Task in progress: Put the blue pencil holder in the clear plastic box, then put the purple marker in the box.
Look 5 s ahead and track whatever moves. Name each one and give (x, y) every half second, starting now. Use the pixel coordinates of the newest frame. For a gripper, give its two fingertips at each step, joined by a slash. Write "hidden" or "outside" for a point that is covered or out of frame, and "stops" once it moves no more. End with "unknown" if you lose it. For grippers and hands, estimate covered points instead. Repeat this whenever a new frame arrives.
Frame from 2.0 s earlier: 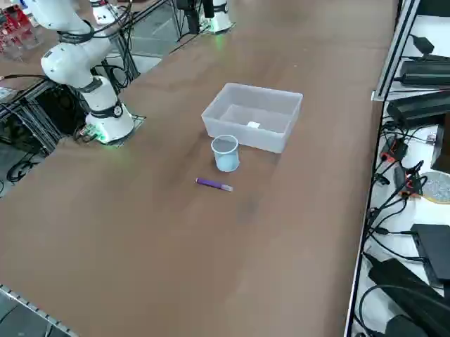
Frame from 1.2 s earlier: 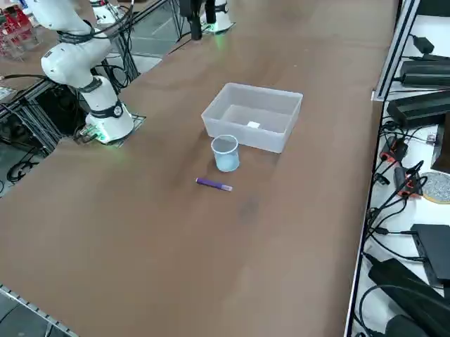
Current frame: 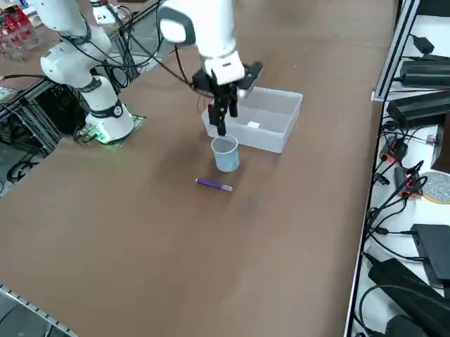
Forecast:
blue pencil holder: (226, 153) (226, 153) (226, 153) (228, 145) (232, 128) (236, 111) (245, 95) (256, 86) (261, 94) (262, 98) (262, 102)
gripper: (222, 136)/(234, 118) (216, 152)/(227, 135) (216, 164)/(226, 148) (219, 164)/(223, 157) (221, 158)/(222, 157) (221, 131)/(222, 130) (239, 93)/(240, 92) (252, 89)/(253, 87) (257, 97)/(257, 96) (258, 103)/(258, 102) (257, 106)/(258, 105)

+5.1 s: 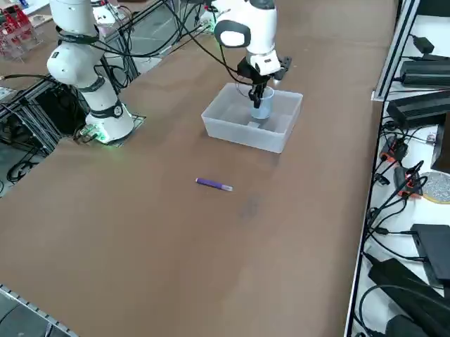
gripper: (258, 106)/(258, 105) (258, 108)/(259, 107) (258, 112)/(261, 106) (257, 105)/(266, 90) (246, 103)/(257, 86) (228, 142)/(240, 124) (220, 170)/(231, 153) (212, 186)/(222, 170) (210, 193)/(219, 177) (210, 194)/(218, 180) (213, 190)/(217, 183)

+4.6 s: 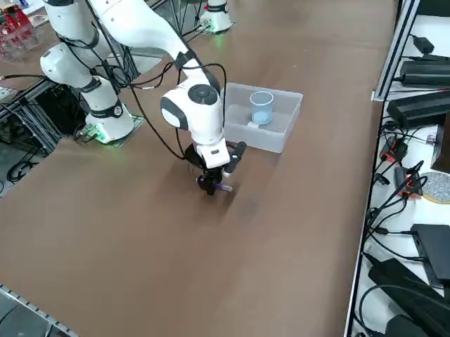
purple marker: (214, 185) (214, 182) (214, 179) (217, 158) (225, 125) (238, 114) (250, 103) (249, 112) (247, 122) hidden hidden
gripper: (211, 193)/(218, 180) (214, 190)/(217, 184) (215, 187)/(217, 184) (216, 166)/(218, 163) (230, 121)/(231, 118) (251, 95)/(253, 93) (252, 105)/(253, 102) (250, 118)/(251, 116) (247, 128)/(248, 126) (247, 130)/(248, 128) (246, 132)/(248, 129)

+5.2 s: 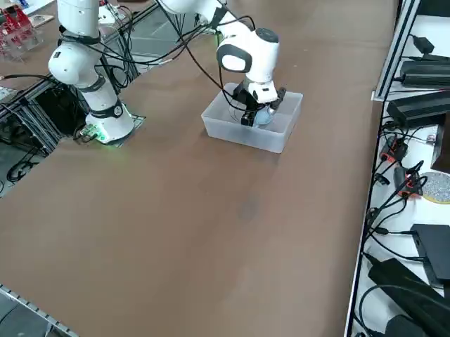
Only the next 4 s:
gripper: (246, 133)/(249, 128) (248, 133)/(253, 124) (254, 121)/(259, 112) (253, 97)/(261, 86) (251, 75)/(263, 61) (239, 59)/(250, 44) (225, 49)/(239, 33) (203, 43)/(220, 27) (196, 40)/(213, 25)

